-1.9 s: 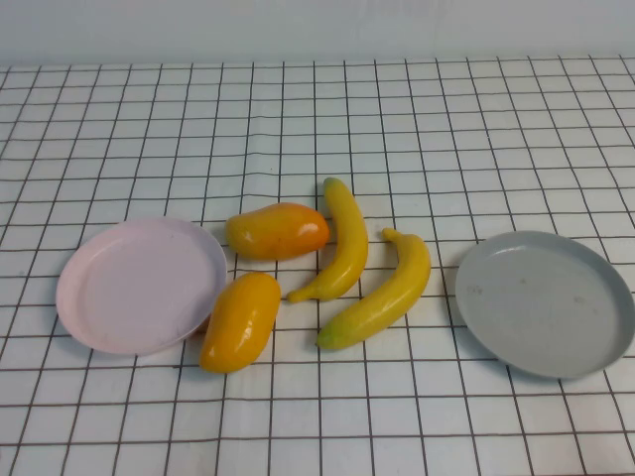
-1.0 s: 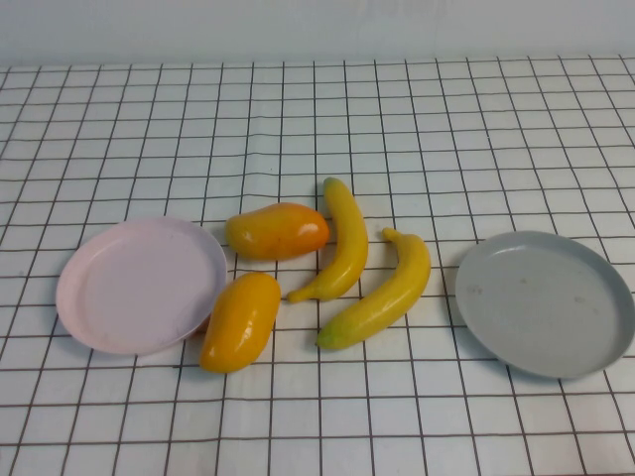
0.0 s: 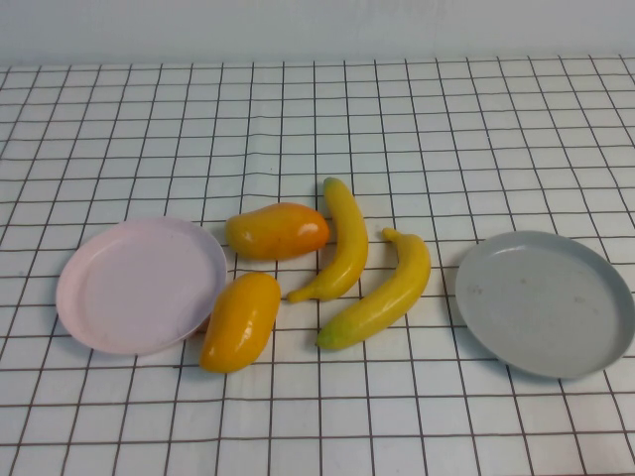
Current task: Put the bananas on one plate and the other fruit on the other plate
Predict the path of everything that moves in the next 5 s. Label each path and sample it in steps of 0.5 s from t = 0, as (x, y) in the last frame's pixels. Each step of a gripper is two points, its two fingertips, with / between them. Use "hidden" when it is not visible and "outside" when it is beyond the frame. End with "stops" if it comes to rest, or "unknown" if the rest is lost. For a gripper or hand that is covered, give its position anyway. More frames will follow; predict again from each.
yellow-orange mango: (241, 321) (241, 321) (241, 321) (241, 321) (247, 319) (253, 318) (169, 234) (125, 259) (100, 278) (102, 283) (104, 283)
robot's left gripper: outside outside (59, 327)/(59, 327) (178, 274)/(205, 293) (223, 310)/(275, 338) (230, 316)/(270, 337) (144, 231)/(187, 252) (68, 230)/(117, 239) (74, 278)/(121, 287) (78, 264)/(135, 279) (243, 172)/(257, 226)

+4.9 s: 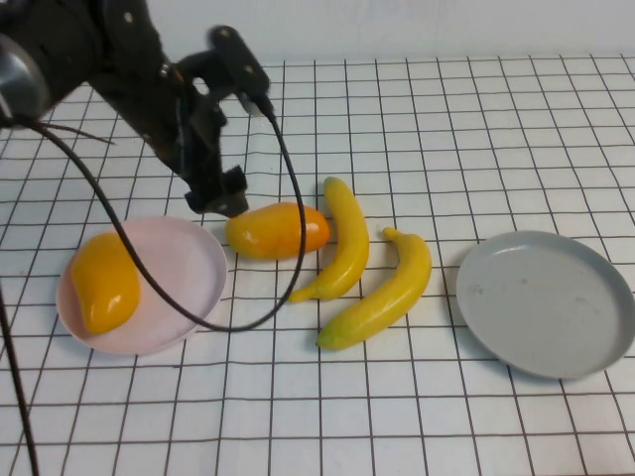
red-tinged mango: (278, 231) (284, 229) (286, 227) (230, 214) (155, 261) (178, 289) (180, 290) stops
robot's left gripper: (209, 160)/(234, 209) (276, 208)/(282, 259) (277, 220)/(291, 266) (223, 203)/(255, 231) (135, 260)/(180, 274) (137, 262)/(192, 276) (135, 161)/(195, 186) (62, 232)/(65, 233) (26, 279)/(26, 279) outside outside

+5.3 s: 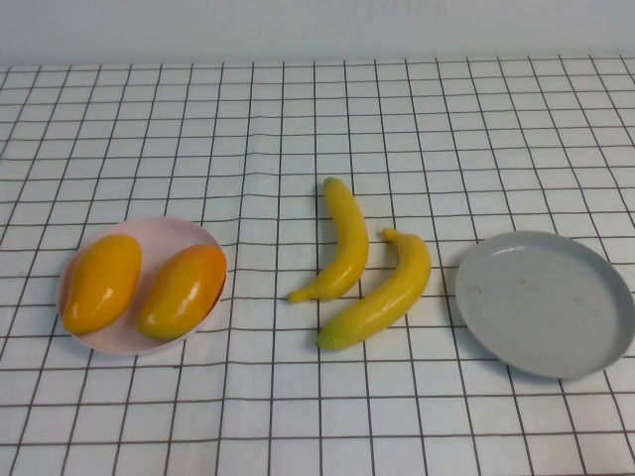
thick yellow banana: (387, 297) (387, 297) (387, 297) (387, 297) (387, 297) (387, 297) (387, 297) (387, 297) (387, 297) (387, 297) (392, 271)
robot's right gripper: outside outside outside outside outside outside (611, 293)/(612, 293) (502, 260)/(525, 256) (395, 221)/(434, 214) (393, 243)/(425, 236) (401, 211)/(421, 206)

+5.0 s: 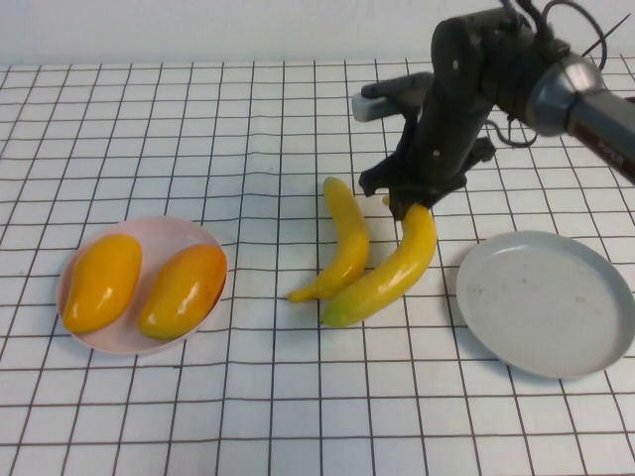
thick yellow banana: (392, 271) (592, 297) (603, 307) (587, 305) stops
slender yellow banana: (343, 246) (343, 246) (343, 246) (343, 246) (346, 246) (356, 234) (397, 200) (541, 286) (531, 287) (521, 289) (521, 289)
robot's right gripper: (401, 211)/(421, 206) (566, 221)/(587, 207) (584, 248)/(617, 232) (466, 189)/(500, 176) (347, 229)/(380, 215) (349, 255)/(378, 245) (383, 181)/(411, 172) (538, 290)/(570, 283) (530, 277)/(570, 268) (601, 175)/(603, 175) outside

